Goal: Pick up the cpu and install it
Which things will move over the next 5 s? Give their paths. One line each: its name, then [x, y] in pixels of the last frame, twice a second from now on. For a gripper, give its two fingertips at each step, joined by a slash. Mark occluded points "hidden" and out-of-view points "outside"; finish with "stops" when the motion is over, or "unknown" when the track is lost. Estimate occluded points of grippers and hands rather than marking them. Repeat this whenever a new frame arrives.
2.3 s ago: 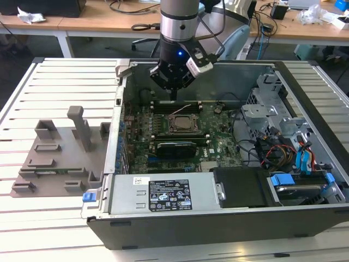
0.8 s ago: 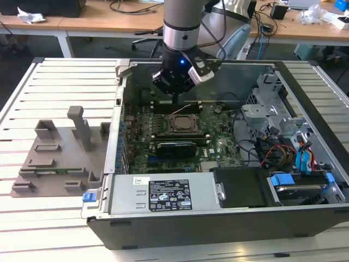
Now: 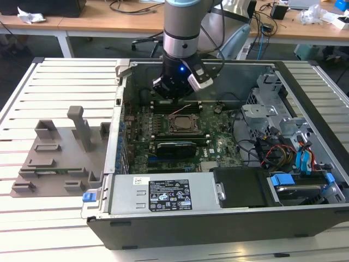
gripper: [174, 108]/[174, 108] [175, 109]/[175, 109] [177, 110]/[176, 110] [179, 111]/[179, 111] [180, 112]/[180, 112] [182, 114]/[182, 114] [184, 115]/[183, 115] stops

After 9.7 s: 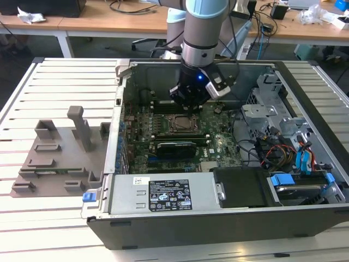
gripper: [189, 115]/[189, 115] [189, 118]/[189, 118] [189, 119]/[189, 119] [190, 119]/[189, 119] [190, 117]/[190, 117] [190, 115]/[190, 116] [190, 114]/[190, 114] [191, 112]/[191, 112] [191, 110]/[191, 110] [191, 108]/[191, 108] [192, 107]/[192, 107]

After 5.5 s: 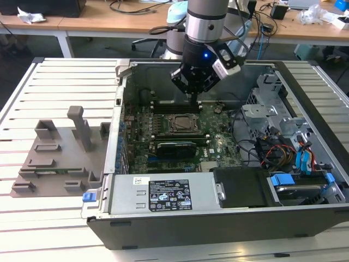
gripper: [192, 104]/[192, 104] [193, 102]/[192, 102] [193, 100]/[193, 100] [193, 98]/[193, 98] [194, 96]/[194, 96] [194, 94]/[194, 94] [195, 91]/[195, 91] [195, 89]/[195, 89] stops

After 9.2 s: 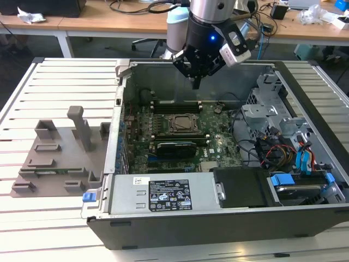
gripper: [195, 88]/[195, 88] [195, 89]/[194, 89] [194, 91]/[194, 91] [195, 94]/[194, 94] [195, 96]/[195, 96] [195, 101]/[195, 101] [195, 103]/[195, 103] [195, 105]/[194, 105] [195, 106]/[194, 106] [195, 107]/[194, 107] [194, 109]/[194, 109]

